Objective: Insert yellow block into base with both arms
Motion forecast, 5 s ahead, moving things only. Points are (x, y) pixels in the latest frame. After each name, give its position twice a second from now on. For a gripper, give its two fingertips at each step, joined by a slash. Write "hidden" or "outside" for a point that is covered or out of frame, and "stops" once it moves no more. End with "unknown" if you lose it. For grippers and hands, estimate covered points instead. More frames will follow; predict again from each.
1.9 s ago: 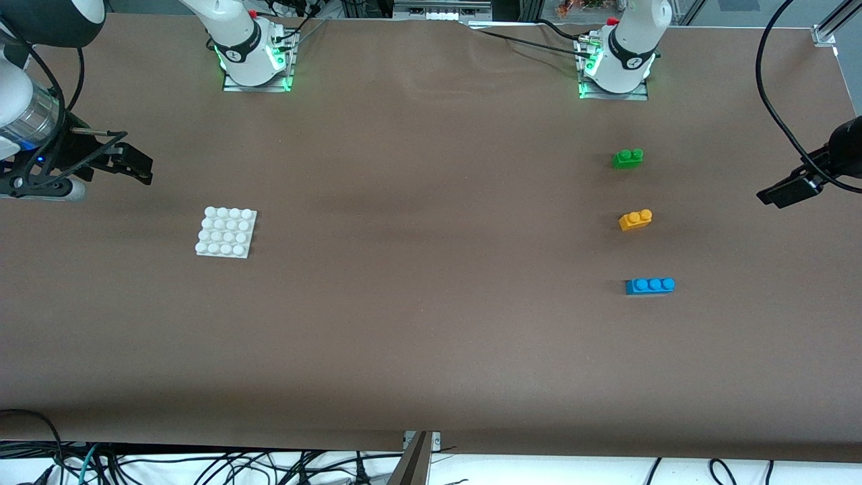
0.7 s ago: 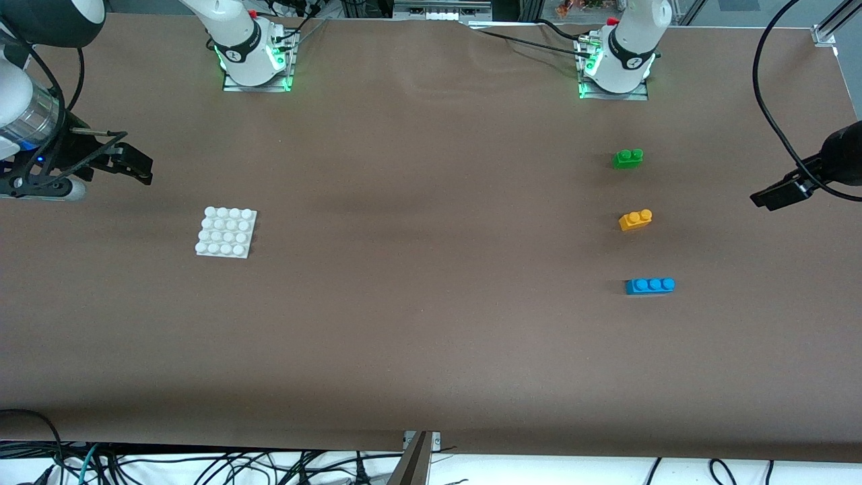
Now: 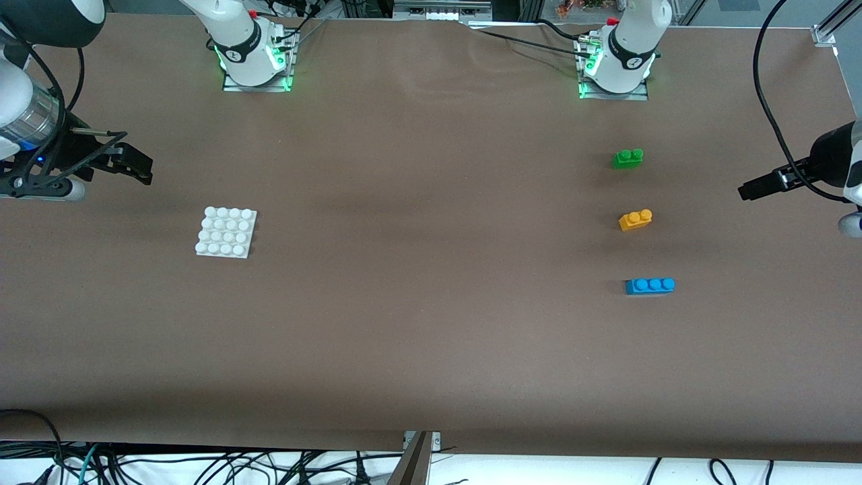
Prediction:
robot's left gripper: (742, 193)/(792, 174) (743, 195)/(785, 164) (732, 199)/(763, 158) (714, 218)/(729, 174) (686, 230)/(692, 188) (674, 241)/(673, 202) (667, 246)/(658, 209) (660, 247)/(648, 213) (651, 241)/(640, 208) (647, 236)/(638, 204) (642, 233)/(635, 207)
robot's right gripper: (93, 176)/(147, 180) (93, 176)/(147, 180) (96, 178)/(149, 182) (116, 190)/(166, 193) (132, 200)/(180, 202) (161, 211)/(203, 214) (172, 216)/(210, 219) (183, 227)/(219, 231) (190, 234)/(225, 238) stops

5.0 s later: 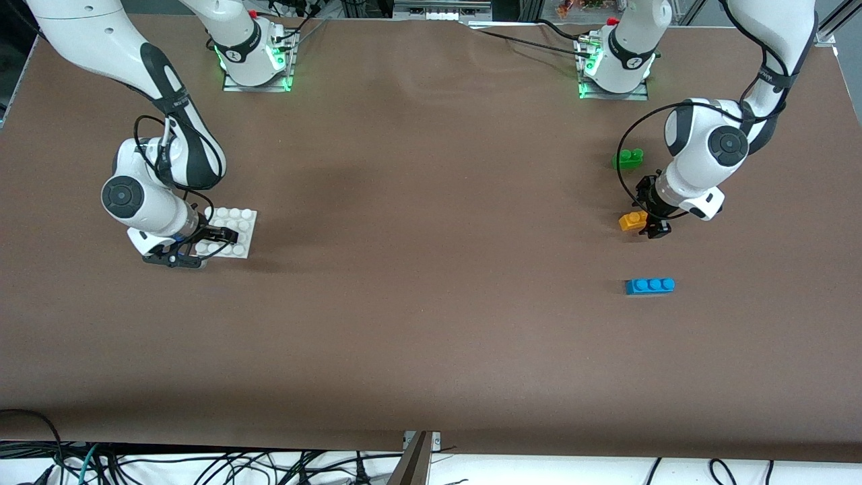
white studded base plate: (226, 232) (226, 232) (226, 232) (226, 232) (233, 232) (242, 233) (253, 233) (280, 233) (310, 234) (340, 234) (370, 234)
yellow block: (636, 220) (635, 220) (634, 223) (634, 224) (636, 225) (638, 227) (641, 230) (645, 233) (633, 231) (634, 236) (634, 241)
robot's left gripper: (642, 233)/(635, 207) (640, 230)/(635, 211) (639, 226)/(636, 217) (639, 227)/(636, 217) (641, 229)/(638, 219) (641, 230)/(639, 221) (646, 232)/(644, 223) (652, 236)/(649, 227) (637, 233)/(635, 223) (640, 237)/(638, 227) (651, 244)/(648, 234)
robot's right gripper: (197, 236)/(231, 240) (198, 234)/(232, 238) (198, 229)/(232, 233) (201, 226)/(235, 230) (202, 227)/(235, 230) (210, 229)/(244, 231) (227, 231)/(261, 231) (253, 231)/(287, 231) (284, 233)/(318, 233) (322, 232)/(355, 232) (350, 233)/(383, 233)

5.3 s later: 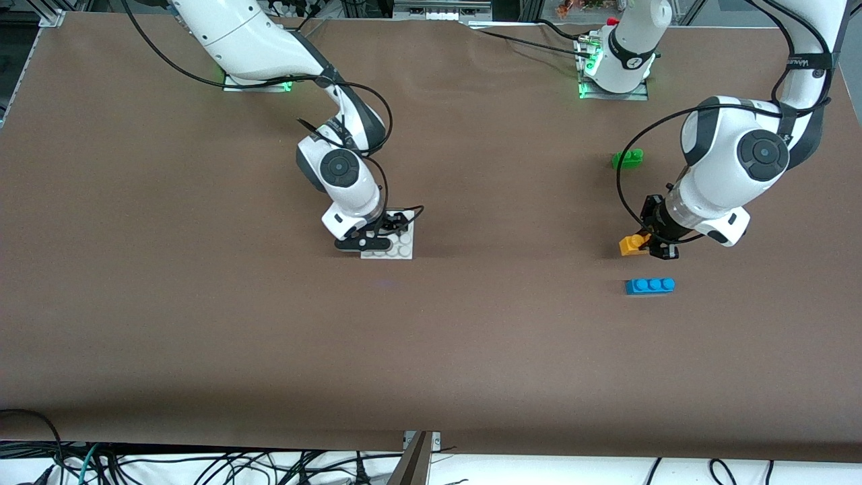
yellow block: (634, 244) (605, 247) (576, 249) (559, 250) (531, 246) (500, 237) (446, 220) (426, 216) (413, 222) (403, 225) (399, 222)
robot's left gripper: (641, 248)/(638, 237) (607, 252)/(603, 240) (582, 254)/(579, 241) (564, 255)/(562, 243) (535, 252)/(533, 240) (502, 239)/(500, 228) (448, 223)/(446, 211) (425, 217)/(423, 207) (413, 220)/(410, 210) (404, 229)/(400, 219) (396, 219)/(393, 209)
robot's right gripper: (364, 232)/(397, 232) (377, 230)/(411, 231) (378, 230)/(413, 231) (374, 236)/(411, 235) (315, 252)/(358, 252) (254, 257)/(300, 257) (199, 255)/(248, 257) (123, 233)/(175, 236) (67, 203)/(123, 202) (76, 195)/(130, 194) (68, 193)/(123, 193)

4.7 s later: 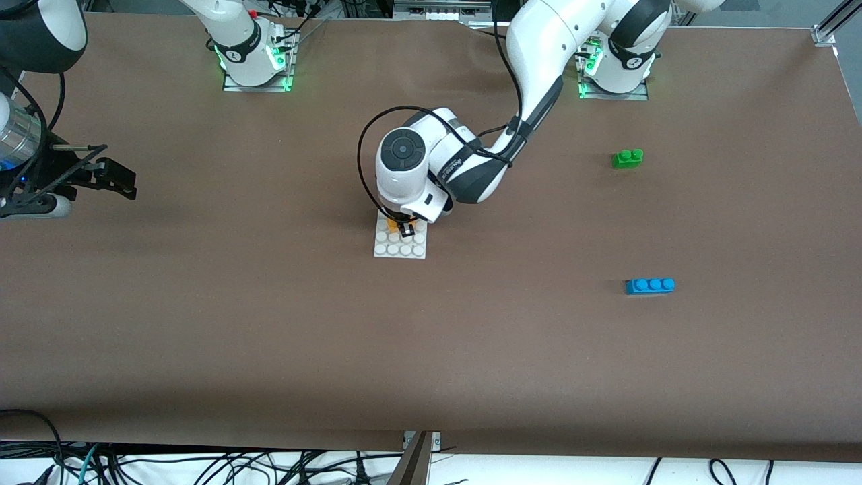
robot's right gripper: (77, 195)/(132, 194) (60, 190)/(115, 191) stops

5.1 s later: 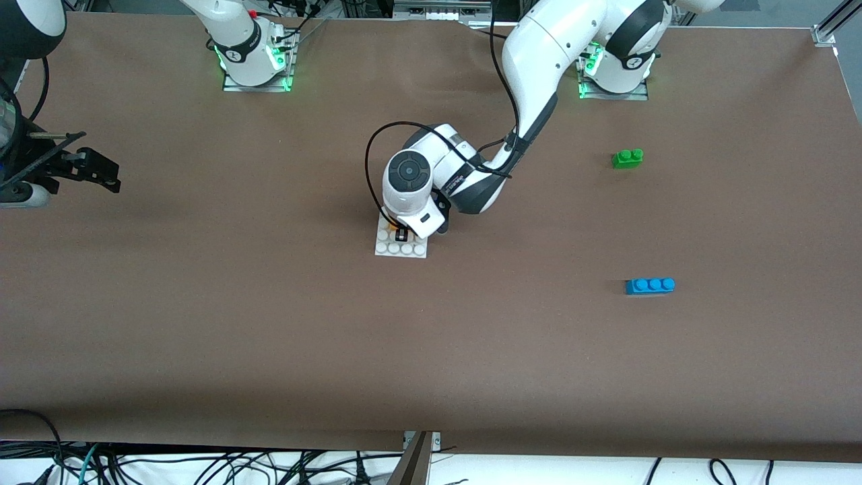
robot's left gripper: (401, 226)/(401, 216) (401, 226)/(401, 216) (400, 229)/(401, 209) (399, 235)/(401, 204) (401, 236)/(403, 200) (408, 244)/(409, 207) (427, 263)/(425, 224) (467, 288)/(466, 246) (535, 305)/(539, 259) (662, 313)/(672, 266) (753, 277)/(780, 238)

